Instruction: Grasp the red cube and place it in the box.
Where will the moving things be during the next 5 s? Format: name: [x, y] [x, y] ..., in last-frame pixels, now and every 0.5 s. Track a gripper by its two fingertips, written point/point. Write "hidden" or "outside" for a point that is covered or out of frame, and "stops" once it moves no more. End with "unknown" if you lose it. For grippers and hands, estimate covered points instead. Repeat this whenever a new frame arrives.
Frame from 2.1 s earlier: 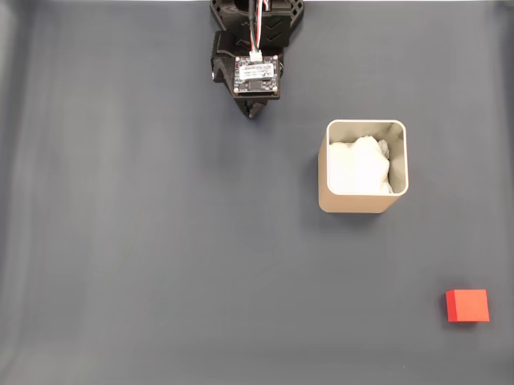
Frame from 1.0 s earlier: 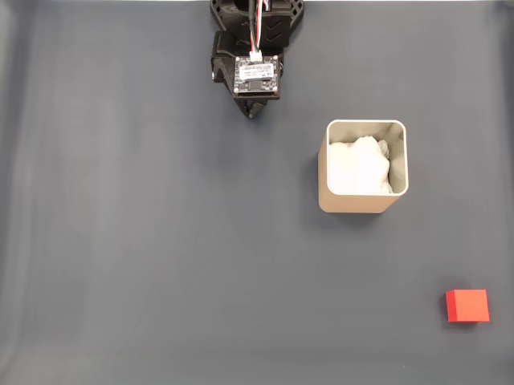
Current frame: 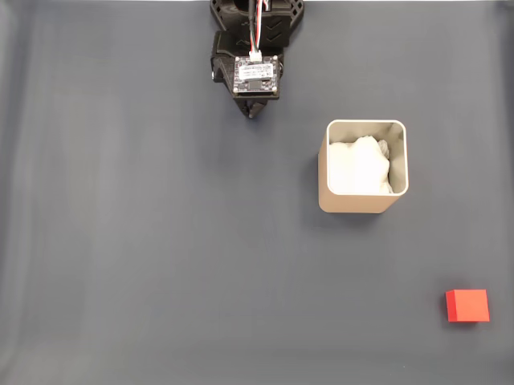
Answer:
black robot gripper: [249, 117]/[252, 118] [248, 137]/[252, 138] [246, 155]/[252, 156] [261, 166]/[268, 167] [320, 176]/[328, 174] [393, 179]/[401, 176] [443, 186]/[451, 182] [464, 208]/[473, 203] [456, 236]/[465, 231] [448, 252]/[462, 246] [445, 263]/[470, 251]

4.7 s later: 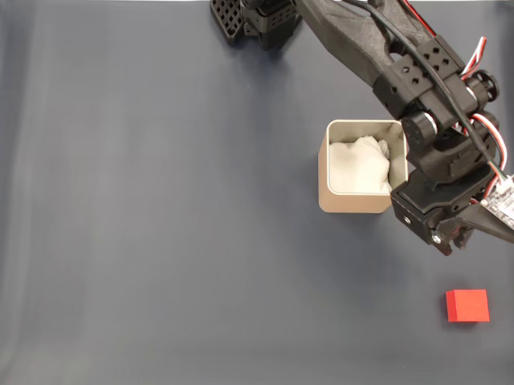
black robot gripper: [447, 255]/[463, 248] [443, 268]/[474, 252] [438, 284]/[482, 259] [440, 300]/[488, 269] [447, 314]/[493, 279] [450, 321]/[495, 286] [446, 319]/[492, 286] [442, 316]/[490, 286] [439, 318]/[487, 288] [438, 318]/[485, 289] [439, 318]/[477, 294]

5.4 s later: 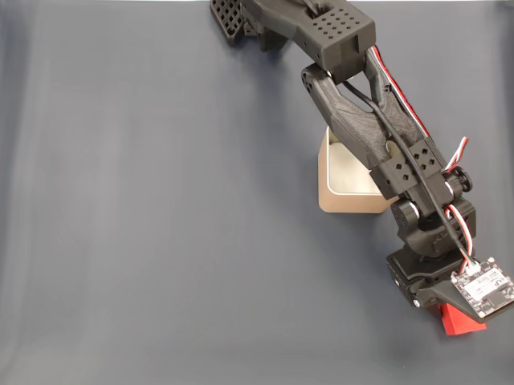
red cube: [462, 315] [464, 318] [464, 318] [464, 318] [464, 318] [463, 320] [466, 312] [470, 304] [478, 287] [472, 245] [445, 200]
black robot gripper: [439, 318]/[471, 298] [439, 318]/[475, 298] [438, 318]/[496, 294] [440, 320]/[496, 290] [440, 322]/[484, 303] [442, 324]/[477, 309] [444, 317]/[479, 299] [446, 310]/[481, 290] [450, 296]/[486, 271] [444, 257]/[484, 226] [418, 213]/[458, 180]

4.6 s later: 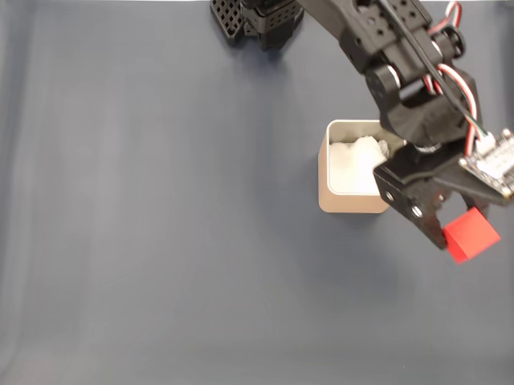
red cube: [471, 236] [438, 191] [406, 157] [383, 143] [372, 135] [367, 137] [367, 139] [364, 142] [356, 172] [352, 173] [351, 173]
black robot gripper: [442, 248]/[483, 217] [412, 204]/[452, 171] [381, 171]/[421, 138] [360, 156]/[399, 126] [349, 148]/[388, 120] [344, 150]/[384, 123] [344, 151]/[383, 124] [341, 154]/[381, 129] [339, 156]/[407, 118] [339, 156]/[408, 118] [341, 156]/[373, 140]

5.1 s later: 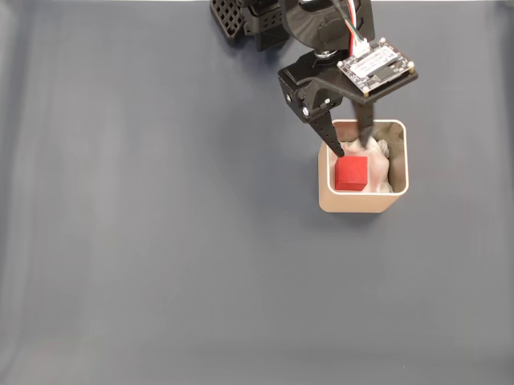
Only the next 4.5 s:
black robot gripper: [341, 156]/[364, 146] [308, 162]/[315, 159] [286, 152]/[293, 150] [265, 141]/[271, 141] [243, 131]/[249, 132] [244, 124]/[248, 126] [243, 118]/[246, 120] [243, 117]/[246, 119] [244, 117]/[247, 119] [251, 118]/[254, 120]

